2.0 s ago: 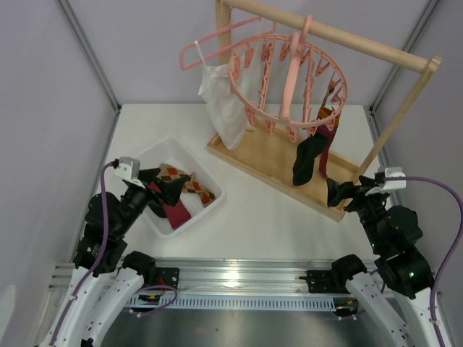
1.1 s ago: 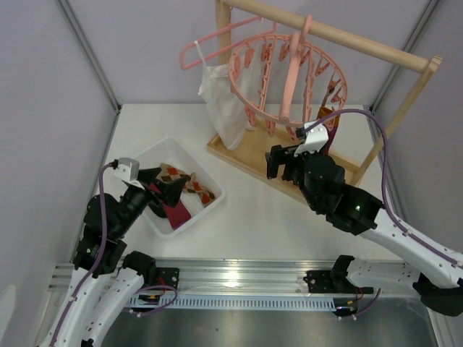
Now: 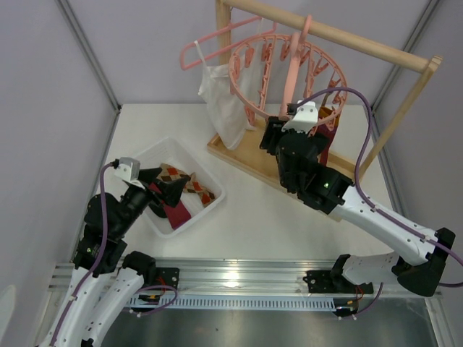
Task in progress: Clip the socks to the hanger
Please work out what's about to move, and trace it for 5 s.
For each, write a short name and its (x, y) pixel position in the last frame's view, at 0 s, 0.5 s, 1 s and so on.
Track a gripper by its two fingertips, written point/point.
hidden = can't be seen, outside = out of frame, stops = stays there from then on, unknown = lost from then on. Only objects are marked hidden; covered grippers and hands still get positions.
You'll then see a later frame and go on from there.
black sock: (309, 156) hidden (324, 119) (331, 116) (325, 117) (325, 116) (324, 116) hidden hidden hidden hidden
maroon sock with orange cuff: (326, 140) (333, 119) (304, 120) (298, 111) stops
argyle sock: (327, 105) (319, 90) (273, 94) (276, 94) (273, 96) (279, 96) stops
robot's left gripper: (162, 168)/(186, 177) (163, 170)/(186, 178) (165, 170)/(188, 179) (167, 171)/(189, 180) (169, 171)/(192, 181) stops
robot's right gripper: (269, 125)/(288, 127) (304, 123)/(321, 127) (328, 119)/(345, 124) (330, 121)/(347, 125) (308, 137)/(333, 133) (295, 133)/(319, 126) (295, 128)/(316, 122) (292, 128)/(311, 121) (289, 129)/(309, 121) (287, 128)/(309, 122) (292, 124)/(313, 121)

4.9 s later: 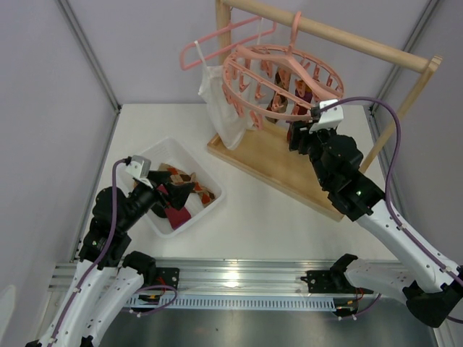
argyle sock: (187, 184) (187, 184) (187, 184) (187, 184) (187, 184) (187, 184) (187, 184) (185, 182) (183, 180) (184, 186) (182, 173)
robot's left gripper: (172, 172)/(194, 182) (173, 172)/(194, 182) (174, 173)/(195, 182) (174, 173)/(196, 182) (174, 176)/(197, 178) (154, 174)/(173, 164) (158, 173)/(173, 165) (163, 171)/(174, 165) (164, 172)/(168, 170) (167, 177)/(167, 177) (164, 157)/(164, 157)
robot's right gripper: (292, 124)/(313, 120) (292, 124)/(312, 121) (299, 122)/(310, 121) (301, 122)/(308, 121) (298, 122)/(305, 122) (295, 125)/(301, 125) (295, 125)/(301, 125) (294, 126)/(300, 125) (294, 126)/(300, 126) (296, 127)/(302, 127) (298, 127)/(304, 126)

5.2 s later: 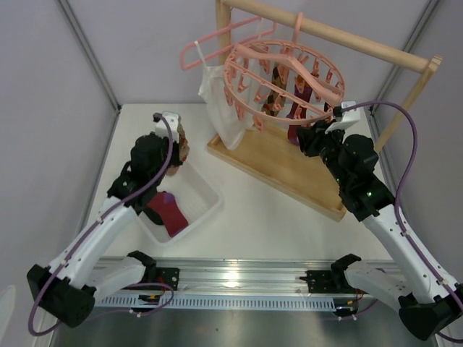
argyle sock: (178, 150) (241, 178) (274, 175) (281, 173) (281, 170) (281, 169) (281, 168) (281, 170) (281, 168) (283, 166) (286, 164)
robot's left gripper: (179, 140)/(179, 140) (244, 153)/(244, 153) (276, 161)/(276, 161) (285, 156)/(285, 156) (285, 152)/(285, 152) (284, 150)/(284, 150) (284, 150)/(284, 150) (284, 151)/(284, 151) (285, 149)/(285, 149) (287, 145)/(287, 145) (288, 142)/(288, 142)
robot's right gripper: (298, 127)/(303, 127) (296, 126)/(301, 126) (291, 128)/(296, 128) (289, 129)/(294, 128) (289, 129)/(294, 129) (293, 129)/(298, 128) (293, 128)/(298, 128) (291, 129)/(296, 129) stops

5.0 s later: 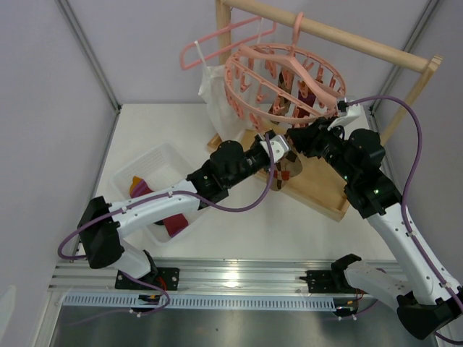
round pink clip hanger: (284, 82) (284, 81) (283, 80) (282, 80) (284, 81) (286, 81) (290, 82) stops
argyle sock: (287, 164) (291, 167) (296, 156) (296, 165) (304, 163) (316, 157) (321, 156) (323, 157) (332, 141) (321, 145) (322, 142)
black sock: (328, 119) (326, 119) (325, 119) (324, 119) (322, 116) (320, 112) (324, 109) (330, 105) (322, 99) (315, 96) (319, 96)
maroon sock with orange cuff: (301, 112) (302, 112) (302, 111) (302, 110) (297, 109) (291, 107) (288, 105) (288, 103) (285, 102) (280, 101) (280, 101)
argyle sock: (281, 95) (278, 95) (279, 93) (279, 93) (275, 93) (270, 94) (268, 93) (269, 92) (265, 91) (258, 91) (258, 91)
robot's left gripper: (289, 142)/(289, 142) (287, 140)/(296, 154) (257, 139)/(278, 161) (215, 106)/(238, 118) (231, 104)/(253, 115) (227, 95)/(250, 104) (231, 89)/(254, 95) (239, 93)/(262, 99) (254, 98)/(277, 106) (257, 99)/(280, 108) (259, 100)/(281, 109)
robot's right gripper: (288, 130)/(296, 129) (294, 133)/(316, 131) (297, 137)/(316, 132) (268, 145)/(283, 136) (298, 132)/(316, 131) (321, 124)/(338, 128) (323, 124)/(340, 129) (319, 132)/(336, 133) (299, 138)/(317, 132) (299, 131)/(320, 125) (294, 128)/(315, 122)

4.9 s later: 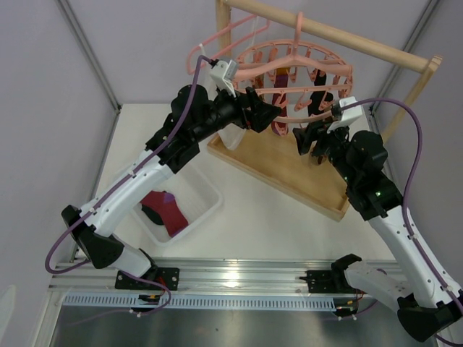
maroon sock with orange cuff: (161, 206) (161, 206) (161, 206) (161, 206) (161, 206) (161, 206) (161, 206) (162, 206) (164, 191) (206, 180) (256, 176)
black sock: (319, 96) (317, 95) (314, 94) (314, 95) (310, 94) stops
argyle sock: (258, 91) (257, 91) (255, 91) (253, 93) (250, 95) stops
robot's left gripper: (258, 100)/(281, 109) (259, 100)/(282, 109) (259, 100)/(281, 110) (245, 105)/(268, 116) (179, 140)/(206, 141) (143, 178)/(163, 170) (135, 182)/(152, 176) (136, 187)/(147, 184) (145, 168)/(145, 168) (194, 139)/(194, 139) (265, 152)/(265, 152)
robot's right gripper: (295, 128)/(316, 122) (293, 125)/(312, 119) (303, 122)/(307, 121) stops

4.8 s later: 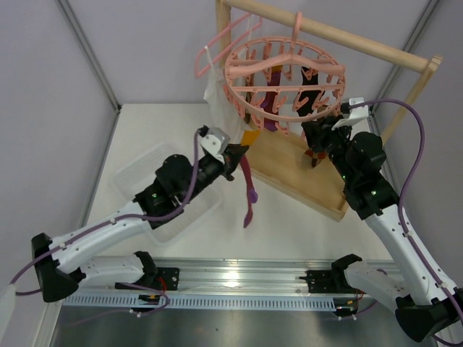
maroon sock with orange cuff: (248, 177) (274, 174) (289, 175) (291, 178) (290, 167) (288, 169) (292, 176) (290, 173) (296, 181) (294, 177) (292, 173)
robot's left gripper: (247, 145)/(247, 145) (285, 159)/(285, 159) (298, 155)/(298, 155) (301, 154)/(301, 154) (301, 148)/(301, 148) (297, 146)/(297, 146) (298, 148)/(298, 148) (297, 151)/(297, 151) (300, 152)/(300, 152) stops

